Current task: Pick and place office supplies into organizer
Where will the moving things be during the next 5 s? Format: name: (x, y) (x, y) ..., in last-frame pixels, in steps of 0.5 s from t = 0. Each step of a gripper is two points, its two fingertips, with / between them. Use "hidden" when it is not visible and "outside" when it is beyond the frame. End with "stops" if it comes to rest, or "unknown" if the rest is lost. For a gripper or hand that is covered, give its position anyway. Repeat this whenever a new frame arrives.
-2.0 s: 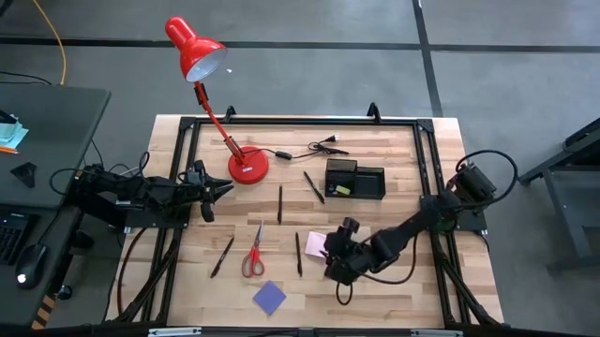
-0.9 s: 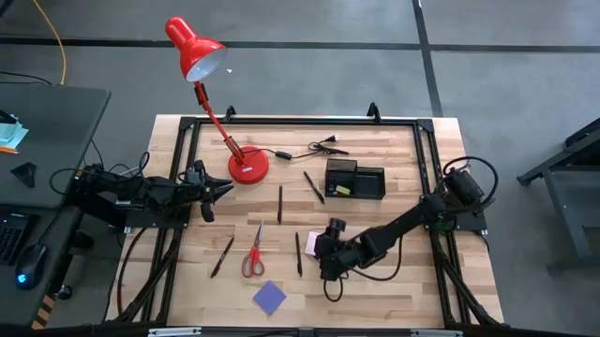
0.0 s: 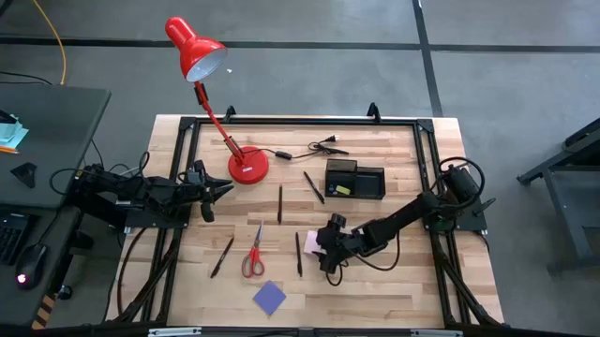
pink sticky note pad: (318, 244) (318, 244) (318, 244) (318, 244) (318, 244) (317, 244) (309, 239) (311, 230) (337, 217) (369, 197) (369, 181)
robot's right gripper: (312, 252)/(317, 234) (308, 254)/(313, 235) (308, 250)/(314, 229) (310, 254)/(316, 231) (313, 253)/(319, 231) (313, 253)/(320, 234) (305, 248)/(313, 229) (304, 238)/(316, 222) (328, 223)/(345, 212) (360, 199)/(380, 194) (360, 182)/(380, 178)

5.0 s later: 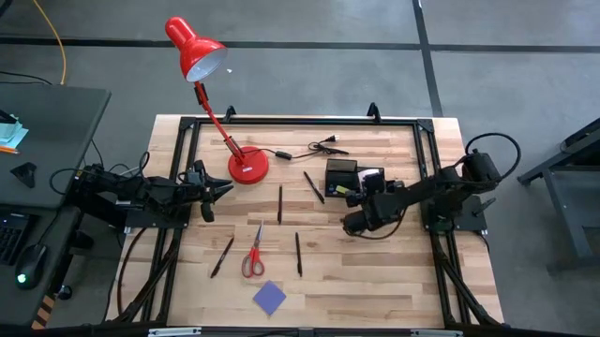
pink sticky note pad: (369, 181) (370, 176) (370, 177) (370, 180) (369, 188) (367, 198) (367, 205) stops
black desk organizer: (354, 181) (354, 181) (354, 181) (354, 181) (353, 184) (351, 191) stops
robot's right gripper: (360, 182)/(380, 178) (362, 177)/(382, 174) (364, 177)/(383, 174) (360, 178)/(380, 173) (360, 178)/(383, 174) (354, 201)/(377, 194) (353, 201)/(375, 192) (336, 220)/(356, 205) (315, 254)/(329, 230) (306, 267)/(319, 244) (296, 264)/(309, 242)

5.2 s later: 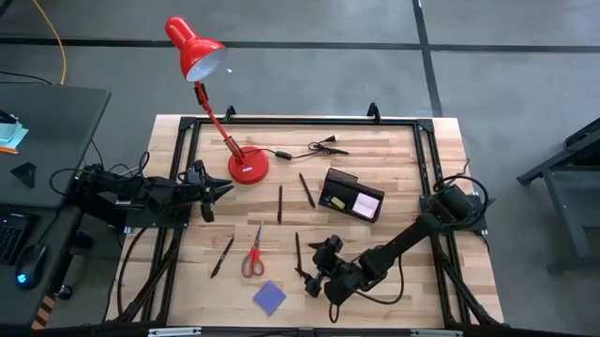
robot's right gripper: (295, 267)/(308, 245) (294, 261)/(308, 241) (285, 257)/(301, 238) (286, 254)/(306, 239) (288, 253)/(308, 241) (286, 254)/(305, 241) (287, 254)/(306, 241) (292, 256)/(307, 245) (297, 256)/(306, 249) (301, 254)/(303, 252) (301, 253)/(302, 252)

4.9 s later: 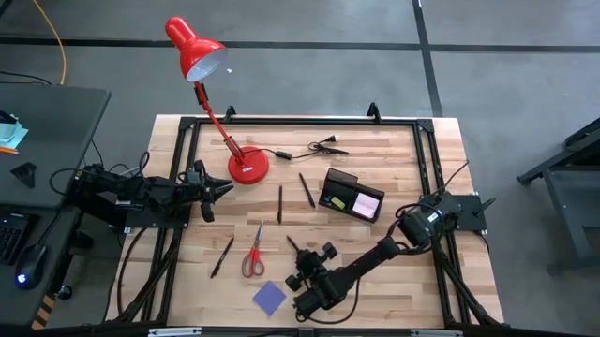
black pen: (300, 254) (306, 252) (312, 247) (325, 231) (338, 194) (340, 179) (342, 173) (342, 174) (343, 175) (343, 177) (344, 180)
robot's right gripper: (301, 253)/(302, 252) (304, 250)/(306, 249) (308, 249)/(309, 248) (325, 231)/(326, 230) (337, 203)/(338, 202) (339, 183)/(340, 182) (340, 181)/(341, 180) (340, 181)/(341, 180) (340, 182)/(342, 181) (340, 179)/(344, 175) (338, 179)/(346, 172)

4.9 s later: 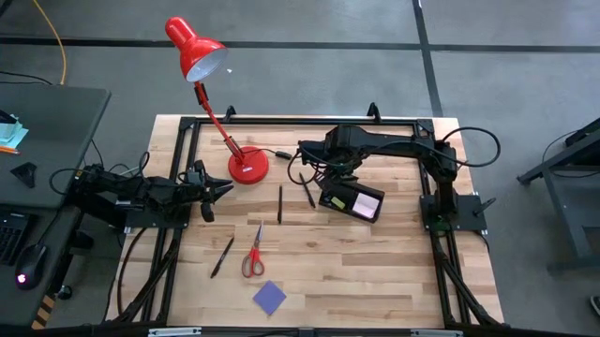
robot's right gripper: (338, 177)/(346, 170) (323, 207)/(331, 201) (284, 230)/(289, 221) (281, 234)/(287, 227) (282, 238)/(288, 231) (294, 237)/(299, 230) (296, 241)/(301, 234) (271, 278)/(273, 268) (287, 278)/(285, 267) (347, 241)/(346, 231) (360, 228)/(359, 219)

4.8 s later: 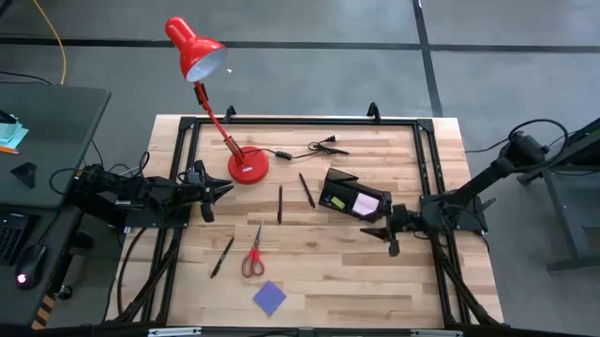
robot's left gripper: (233, 183)/(234, 186) (233, 183)/(234, 186) (233, 184)/(234, 188) (233, 217)/(232, 220) (238, 225)/(238, 227) (241, 231)/(241, 234) (248, 236)/(249, 240) (247, 254)/(247, 259) (240, 270)/(240, 274) (242, 278)/(241, 283) (242, 274)/(242, 285)

